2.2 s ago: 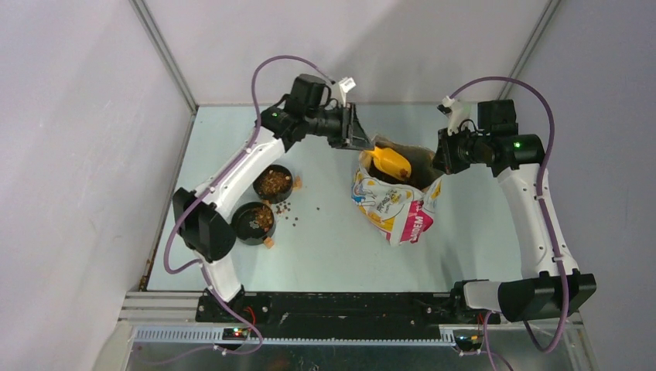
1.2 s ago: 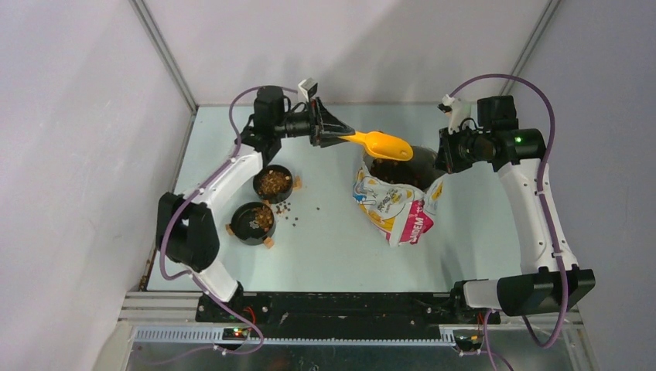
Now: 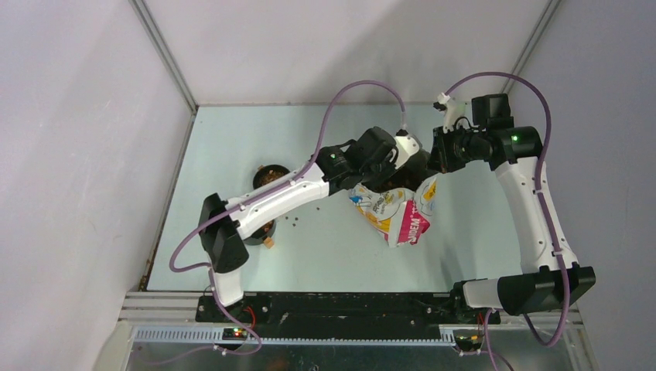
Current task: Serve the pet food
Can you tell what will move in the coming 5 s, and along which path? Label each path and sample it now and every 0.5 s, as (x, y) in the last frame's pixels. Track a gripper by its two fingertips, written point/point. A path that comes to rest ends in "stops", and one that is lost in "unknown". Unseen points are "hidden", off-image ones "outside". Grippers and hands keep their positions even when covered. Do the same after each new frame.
yellow plastic scoop: hidden hidden (391, 175) (388, 162) (385, 157) (385, 159) (387, 163) (391, 154) (393, 150) (379, 140) (354, 133)
robot's left gripper: (379, 172)/(383, 177) (379, 178)/(384, 180) (378, 175)/(381, 172) (361, 151)/(363, 148) (358, 145)/(359, 142) (358, 147)/(360, 144) (358, 148)/(360, 146) (359, 152)/(360, 148) (363, 147)/(363, 142) (362, 143)/(360, 139) (323, 131)/(322, 127)

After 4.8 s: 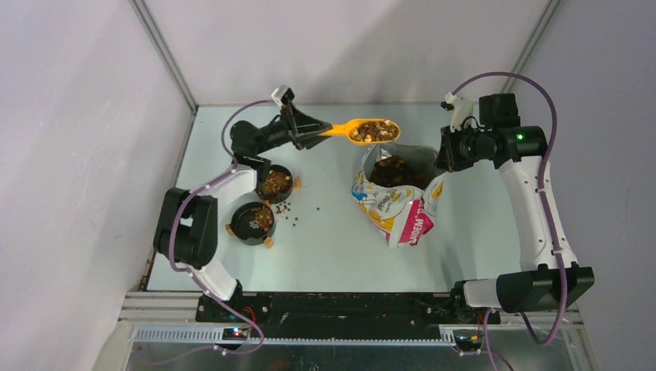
yellow plastic scoop: (367, 131) (332, 137) (296, 145) (264, 154) (246, 177) (239, 204) (236, 216) (228, 214) (227, 211) (231, 203) (236, 194)
robot's left gripper: (335, 130)/(333, 126) (303, 139)/(301, 135) (267, 151)/(265, 147) (237, 166)/(235, 163) (217, 183)/(216, 179) (214, 212)/(213, 208) (212, 225)/(212, 221) (209, 217)/(212, 213) (210, 204)/(214, 201) (210, 199)/(217, 197) (217, 191)/(223, 190)

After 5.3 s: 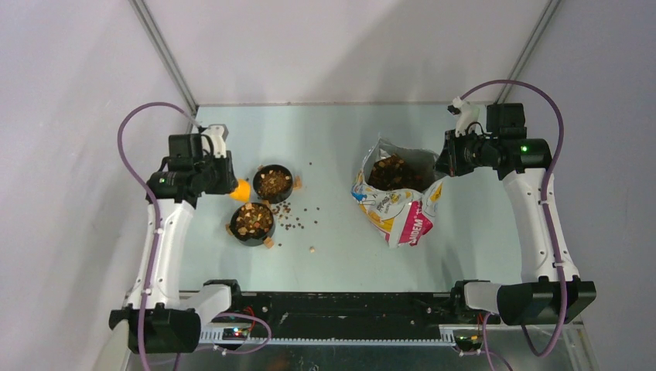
yellow plastic scoop: (239, 190) (238, 198) (272, 203) (306, 217) (328, 238) (329, 243) (323, 239) stops
robot's left gripper: (230, 183)/(236, 183) (231, 191)/(237, 192) (244, 185)/(250, 186) (300, 208)/(304, 211) (317, 221)/(321, 221) (308, 217)/(321, 217) (293, 204)/(309, 207) (331, 121)/(350, 136) (371, 128)/(389, 140) (376, 136)/(382, 140) (367, 141)/(367, 141)
robot's right gripper: (435, 167)/(435, 167) (437, 167)/(437, 167) (437, 161)/(441, 160) (445, 149)/(461, 144) (458, 149)/(478, 144) (458, 157)/(478, 152) (457, 172)/(478, 165) (434, 186)/(446, 169) (412, 199)/(416, 181) (408, 201)/(409, 195) (420, 203)/(420, 203)

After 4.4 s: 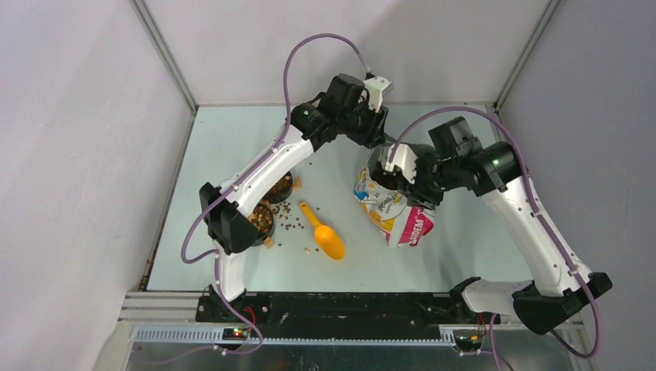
yellow plastic scoop: (326, 237) (326, 237) (326, 236) (327, 236) (327, 236) (327, 236) (327, 236) (321, 238) (314, 241) stops
printed pet food bag: (400, 190) (400, 194) (399, 195) (398, 196) (397, 197) (397, 197) (394, 201) (387, 209) (381, 217) stops
robot's left gripper: (375, 134)/(384, 140) (372, 137)/(372, 137) (335, 135)/(336, 135) (326, 146)/(335, 169) (359, 144)/(360, 168) (380, 152)/(378, 168) (367, 162)/(367, 162) (342, 180)/(342, 180) (336, 192)/(336, 192) (335, 191)/(335, 191) (340, 185)/(339, 200)
robot's right gripper: (408, 203)/(410, 193) (416, 201)/(416, 201) (437, 207)/(437, 207) (446, 228)/(449, 201) (437, 208)/(448, 185) (434, 214)/(444, 192) (438, 198)/(438, 198) (448, 188)/(448, 188) (428, 202)/(430, 189) (416, 192)/(416, 191) (418, 200)/(418, 199)

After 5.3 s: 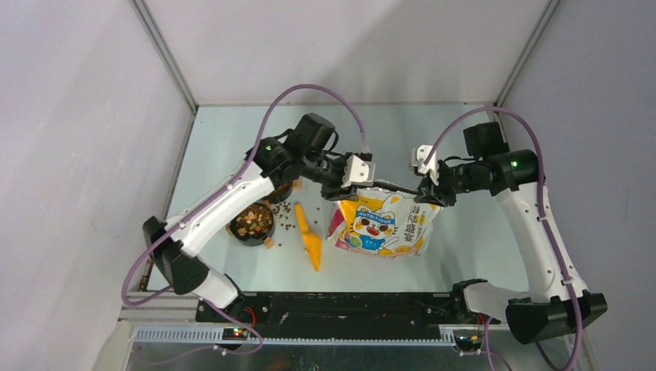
robot's left gripper: (361, 185)/(358, 199) (361, 194)/(361, 194) (364, 187)/(364, 189) (364, 187)/(364, 187) (349, 185)/(348, 191) (344, 187)/(344, 187) (358, 192)/(357, 199) (357, 189)/(357, 189) (370, 191)/(369, 198) (372, 185)/(372, 185) (379, 185)/(378, 192)
robot's right gripper: (415, 200)/(415, 195) (409, 201)/(410, 194) (410, 193)/(411, 189) (429, 194)/(430, 189) (431, 195)/(433, 188) (436, 192)/(436, 192) (414, 207)/(415, 197) (418, 193)/(418, 193) (407, 196)/(409, 188) (411, 189)/(411, 188) (411, 195)/(412, 189)

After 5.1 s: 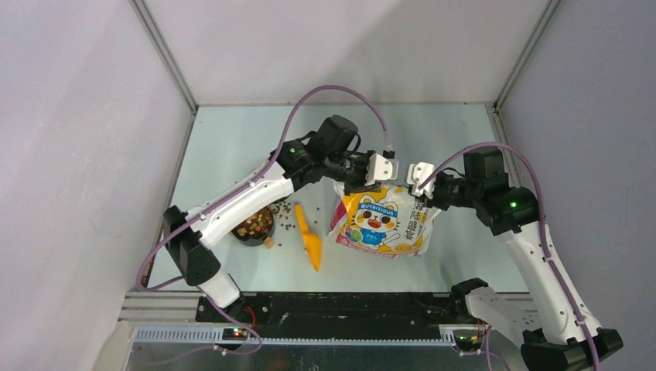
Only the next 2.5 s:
robot's left gripper: (382, 187)/(382, 191) (380, 186)/(380, 186) (379, 186)/(379, 186) (372, 186)/(372, 186) (337, 168)/(338, 177) (278, 151)/(289, 169)
robot's right gripper: (411, 194)/(412, 188) (416, 190)/(416, 188) (419, 188)/(419, 188) (425, 188)/(425, 188) (445, 191)/(447, 185) (472, 183)/(486, 170)

